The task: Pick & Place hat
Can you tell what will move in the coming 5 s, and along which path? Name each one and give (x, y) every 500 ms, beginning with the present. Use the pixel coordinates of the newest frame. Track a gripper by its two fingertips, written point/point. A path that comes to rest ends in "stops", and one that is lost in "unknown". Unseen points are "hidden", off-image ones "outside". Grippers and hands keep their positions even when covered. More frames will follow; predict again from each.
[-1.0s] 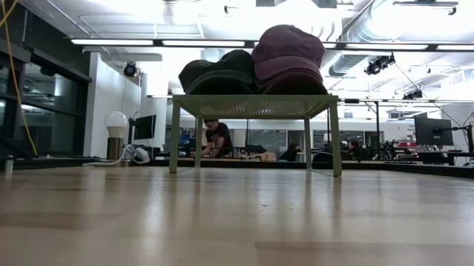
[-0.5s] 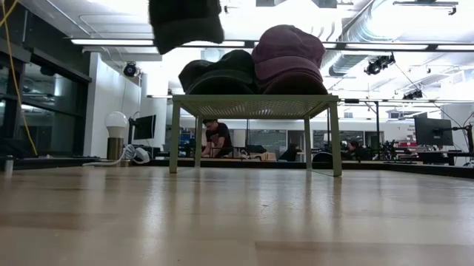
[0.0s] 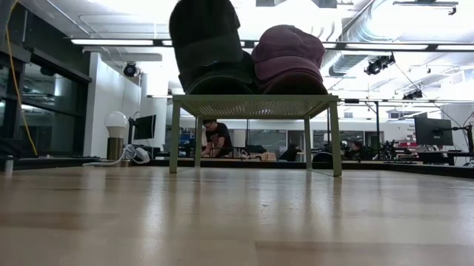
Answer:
dark green baseball cap: (205, 32) (210, 38) (216, 44) (220, 49) (222, 50) (222, 53) stops
robot's left gripper: outside (215, 4)/(215, 3) (223, 19)/(223, 19) (224, 28)/(224, 27) (229, 32)/(229, 31) (229, 25)/(230, 24) (221, 20)/(224, 20) outside outside (134, 6)/outside (112, 34)/(109, 13)
robot's right gripper: outside outside outside outside outside outside outside outside outside outside (336, 3)/(331, 17)

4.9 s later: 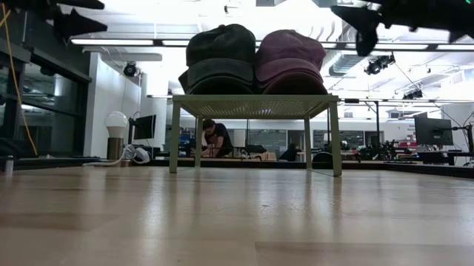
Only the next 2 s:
robot's left gripper: (112, 30)/(109, 10) (117, 58)/(116, 38) (127, 81)/(127, 64) (132, 91)/(132, 74) (133, 91)/(133, 75)
robot's right gripper: outside/(322, 13) (355, 26)/(350, 40) (356, 45)/(350, 58) (353, 68)/(349, 79) (354, 75)/(350, 83)

